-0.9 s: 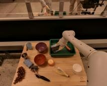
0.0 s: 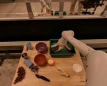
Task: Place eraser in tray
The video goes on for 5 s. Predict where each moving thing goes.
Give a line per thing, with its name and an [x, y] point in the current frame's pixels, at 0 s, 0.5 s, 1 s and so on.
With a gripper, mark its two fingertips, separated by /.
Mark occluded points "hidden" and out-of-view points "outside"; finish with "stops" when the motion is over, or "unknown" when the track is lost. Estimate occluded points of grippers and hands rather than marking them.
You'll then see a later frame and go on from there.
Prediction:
robot's right gripper: [58, 48]/[57, 46] [59, 50]/[56, 44] [60, 51]/[56, 43] stops

